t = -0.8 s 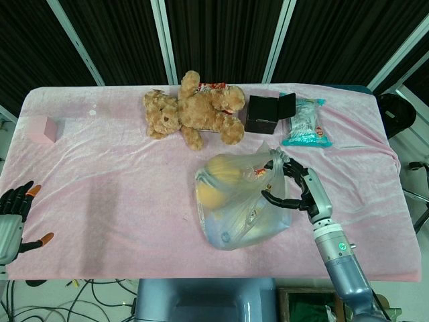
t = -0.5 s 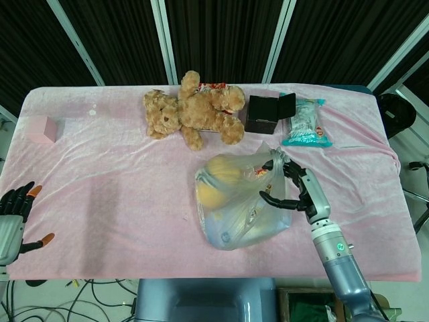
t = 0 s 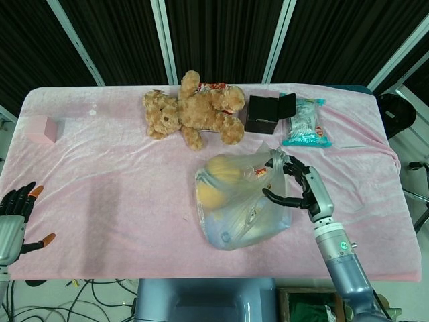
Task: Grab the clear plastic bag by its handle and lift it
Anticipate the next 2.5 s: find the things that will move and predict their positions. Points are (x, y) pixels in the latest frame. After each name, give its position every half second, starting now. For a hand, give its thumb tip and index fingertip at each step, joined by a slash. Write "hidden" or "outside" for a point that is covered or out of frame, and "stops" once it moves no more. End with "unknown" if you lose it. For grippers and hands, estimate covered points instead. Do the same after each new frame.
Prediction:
clear plastic bag of groceries: (243, 199) (243, 199) (243, 198) (242, 199) (245, 193) (255, 188)
right robot hand: (263, 189)/(265, 165) (257, 190)/(258, 167) (247, 185)/(249, 165) (244, 177)/(247, 168) (259, 151)/(259, 159) (266, 134)/(265, 151)

